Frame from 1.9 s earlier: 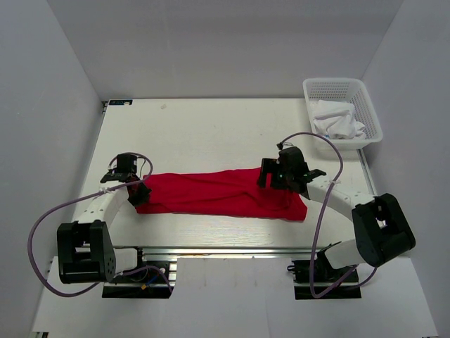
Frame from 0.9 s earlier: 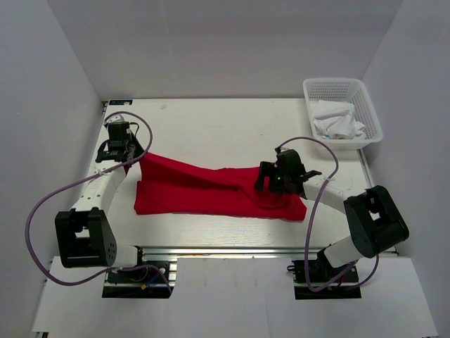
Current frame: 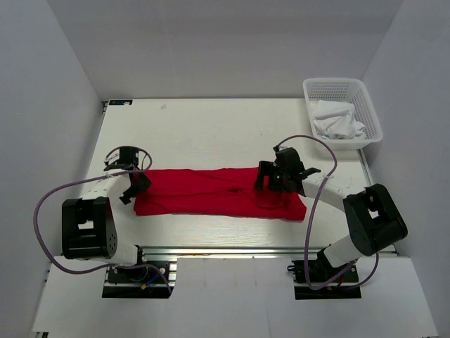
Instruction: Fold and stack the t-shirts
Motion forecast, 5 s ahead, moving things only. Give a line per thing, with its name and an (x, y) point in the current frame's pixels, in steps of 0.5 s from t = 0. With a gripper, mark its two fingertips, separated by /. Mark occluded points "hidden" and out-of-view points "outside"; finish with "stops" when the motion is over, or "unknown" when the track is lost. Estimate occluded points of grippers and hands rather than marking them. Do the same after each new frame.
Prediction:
red t-shirt: (222, 193) (223, 190) (223, 187) (219, 176) (220, 180) (220, 180) (221, 176) (231, 163) (240, 152) stops
robot's left gripper: (130, 200)/(143, 189) (137, 172)/(154, 159) (153, 190)/(170, 179) (173, 208)/(190, 199) (198, 226)/(214, 221) (183, 188)/(203, 186) (167, 186)/(189, 181) (173, 183)/(195, 179) (195, 190)/(214, 191) (204, 203)/(222, 207) (214, 206)/(217, 207)
robot's right gripper: (255, 186)/(274, 188) (257, 178)/(277, 179) (259, 188)/(278, 191) (239, 138)/(257, 142) (228, 126)/(244, 128) (227, 138)/(245, 136) (227, 166)/(245, 163) (241, 134)/(257, 134) (248, 147)/(265, 147) (255, 200)/(272, 201) (250, 208)/(260, 209)

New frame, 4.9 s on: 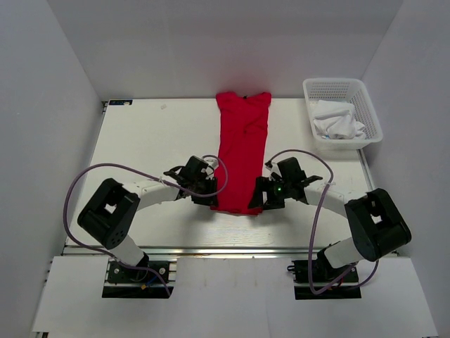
red t-shirt: (240, 152) (240, 155) (240, 155) (240, 145) (240, 138) (240, 137) (240, 136) (240, 135) (240, 134) (239, 131) (240, 130)
robot's left gripper: (212, 205)/(218, 206) (215, 212)/(215, 212) (222, 205)/(222, 205) (222, 169)/(222, 169) (222, 141)/(222, 141) (219, 138)/(219, 138) (218, 131)/(227, 131) (200, 129)/(220, 128) (194, 173)/(213, 173) (192, 175)/(211, 176) (201, 161)/(219, 163)
robot's right gripper: (248, 207)/(262, 208) (257, 213)/(257, 213) (256, 203)/(256, 203) (256, 174)/(256, 174) (258, 148)/(258, 148) (259, 142)/(259, 142) (254, 129)/(265, 132) (249, 130)/(265, 131) (229, 144)/(242, 143) (228, 126)/(241, 127) (244, 148)/(259, 149)

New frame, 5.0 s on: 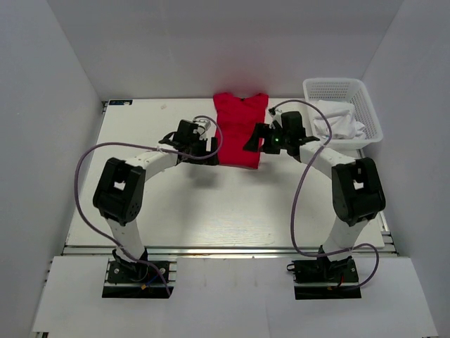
red t-shirt: (240, 130) (240, 130) (240, 130) (236, 147) (232, 162) (228, 170) (225, 166) stops
robot's left gripper: (201, 161)/(219, 163) (211, 162)/(220, 163) (218, 162)/(218, 162) (216, 173)/(216, 173) (214, 174)/(214, 174) (206, 164)/(206, 164) (201, 147)/(201, 147) (199, 147)/(199, 147) (188, 154)/(207, 149) (200, 161)/(210, 159) (211, 162)/(211, 162)
robot's right gripper: (244, 148)/(259, 149) (248, 165)/(262, 168) (254, 167)/(254, 167) (262, 169)/(262, 169) (266, 175)/(266, 175) (258, 161)/(258, 161) (251, 141)/(251, 141) (246, 139)/(246, 139) (241, 138)/(255, 140) (249, 146)/(264, 147) (252, 150)/(268, 150)

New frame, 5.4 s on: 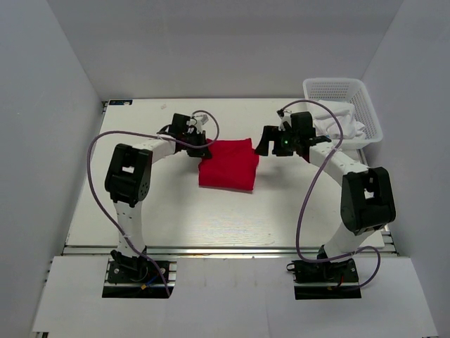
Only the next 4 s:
red t-shirt: (229, 165) (191, 140) (155, 126) (139, 123) (128, 118) (124, 118) stops
robot's left gripper: (211, 156)/(211, 156) (176, 120)/(176, 120) (136, 116)/(136, 116) (122, 111)/(122, 111) (109, 107)/(109, 107) (104, 101)/(123, 105) (138, 99)/(157, 101) (178, 165)/(198, 167) (173, 169)/(195, 171)
robot's right gripper: (255, 151)/(272, 152) (255, 149)/(271, 149) (252, 139)/(269, 139) (253, 138)/(270, 138) (252, 137)/(269, 138) (251, 141)/(268, 142) (254, 147)/(271, 147) (264, 174)/(281, 173) (268, 177)/(284, 174)

